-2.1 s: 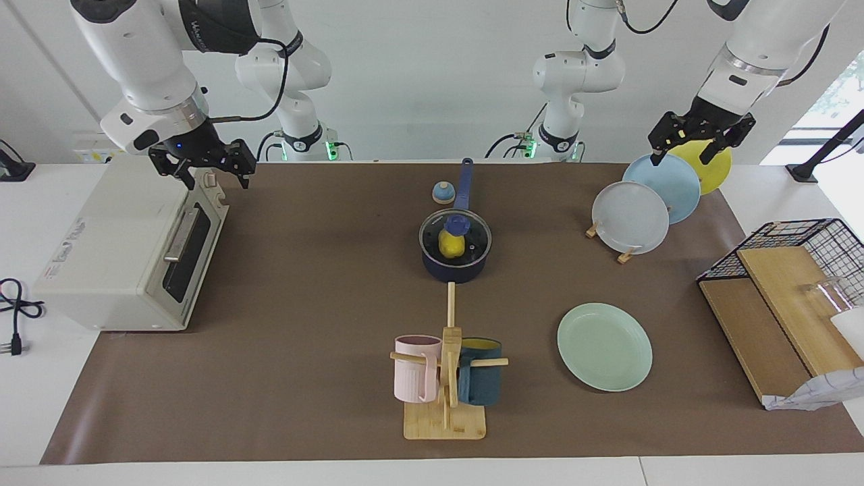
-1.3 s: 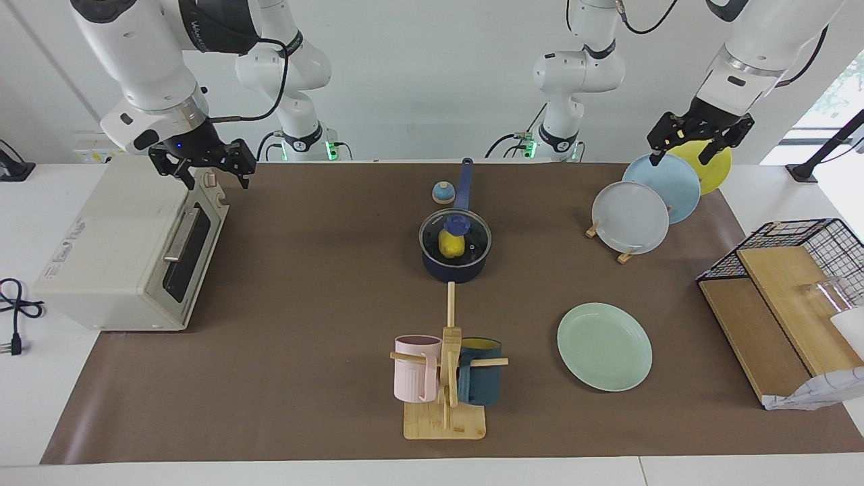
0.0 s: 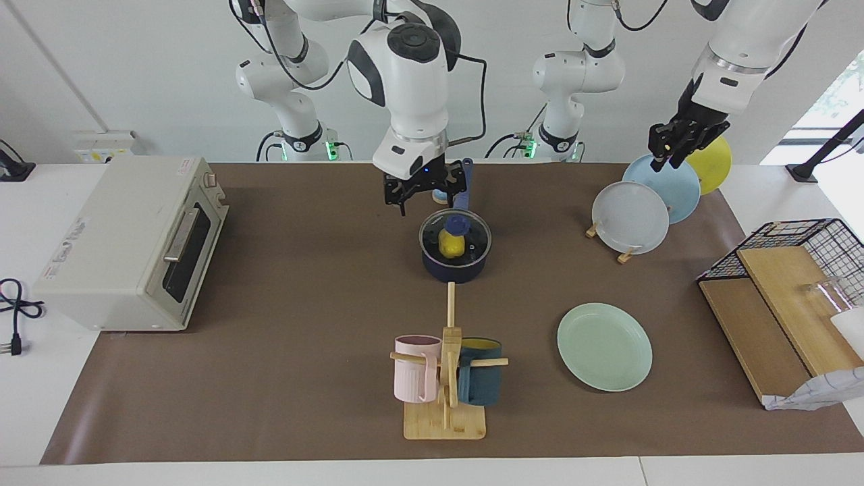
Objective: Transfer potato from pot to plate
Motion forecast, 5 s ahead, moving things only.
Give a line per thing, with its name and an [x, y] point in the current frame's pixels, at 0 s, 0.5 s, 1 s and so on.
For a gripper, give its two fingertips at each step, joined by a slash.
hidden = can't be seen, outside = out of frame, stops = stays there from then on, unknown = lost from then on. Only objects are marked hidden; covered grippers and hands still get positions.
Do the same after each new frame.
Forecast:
glass lid with blue knob: [455, 238] [455, 238] [455, 238] [455, 238] [455, 238] [455, 238] [453, 234] [391, 259] [296, 284] [265, 290] [273, 282]
robot's left gripper: [656, 168]/[676, 164] [667, 169]/[668, 168] [654, 170]/[687, 164] [651, 168]/[693, 161] [651, 168]/[693, 161] [651, 169]/[694, 163] [645, 174]/[687, 167] [591, 172]/[635, 169] [476, 198]/[515, 197] [446, 234]/[482, 232] [438, 237]/[473, 236]
robot's right gripper: [403, 212]/[446, 205] [440, 231]/[478, 223] [443, 233]/[479, 224] [439, 233]/[474, 225] [442, 234]/[471, 227] [444, 234]/[469, 228] [442, 227]/[468, 222] [382, 251]/[410, 244] [282, 280]/[311, 269] [250, 286]/[276, 275] [257, 280]/[282, 269]

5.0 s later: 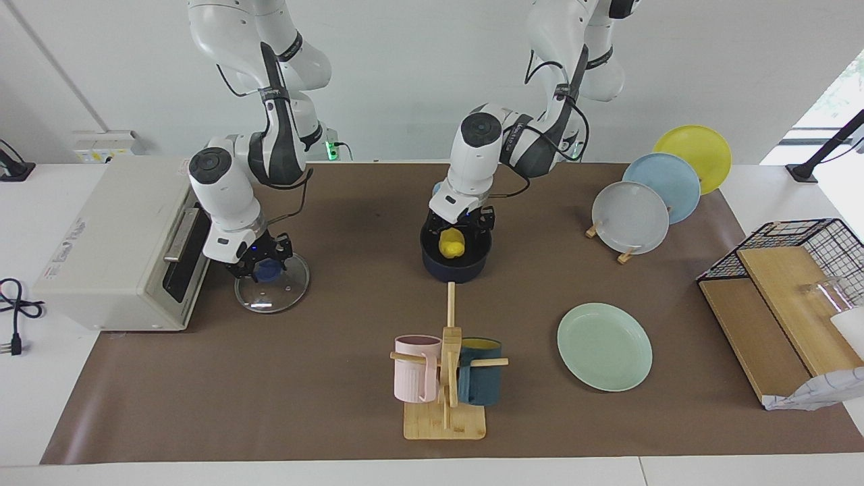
yellow potato: [452, 243] [452, 243] [452, 243] [450, 244] [452, 244] [480, 233] [589, 259] [618, 308] [606, 333] stops
robot's left gripper: [438, 237]/[474, 236] [434, 237]/[468, 236] [431, 238]/[465, 237] [436, 240]/[458, 239] [439, 241]/[461, 240] [465, 229]/[489, 226] [581, 254]/[606, 252] [604, 310]/[630, 311] [595, 326]/[620, 328] [597, 321]/[637, 324] [653, 241]/[698, 240]
robot's right gripper: [257, 280]/[282, 269] [247, 279]/[284, 264] [227, 236]/[273, 224] [218, 208]/[268, 200] [216, 199]/[265, 192] [215, 191]/[264, 185] [210, 189]/[259, 184] [208, 190]/[257, 184] stops

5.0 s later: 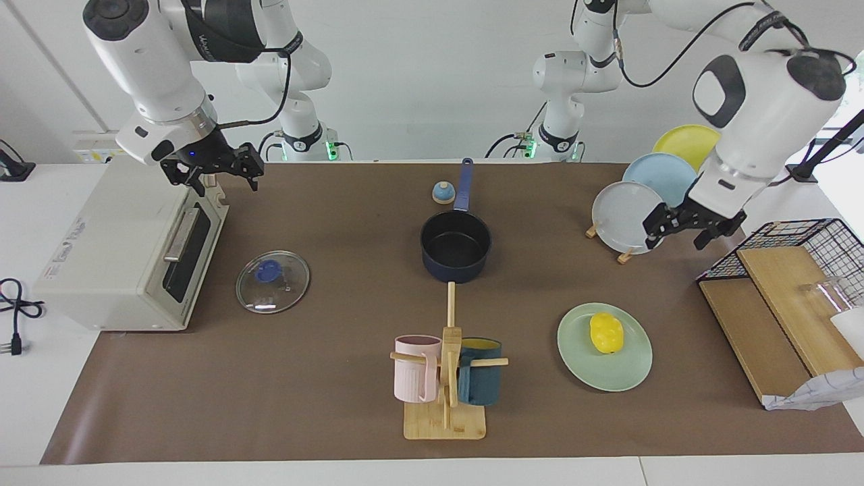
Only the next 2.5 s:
robot's left gripper: [651, 246]/[696, 246] [660, 149]/[705, 150] [641, 147]/[684, 147] [651, 159]/[695, 159] stops
robot's right gripper: [204, 193]/[253, 188] [198, 193]/[247, 188] [196, 194]/[245, 191] [179, 190]/[228, 191] stops

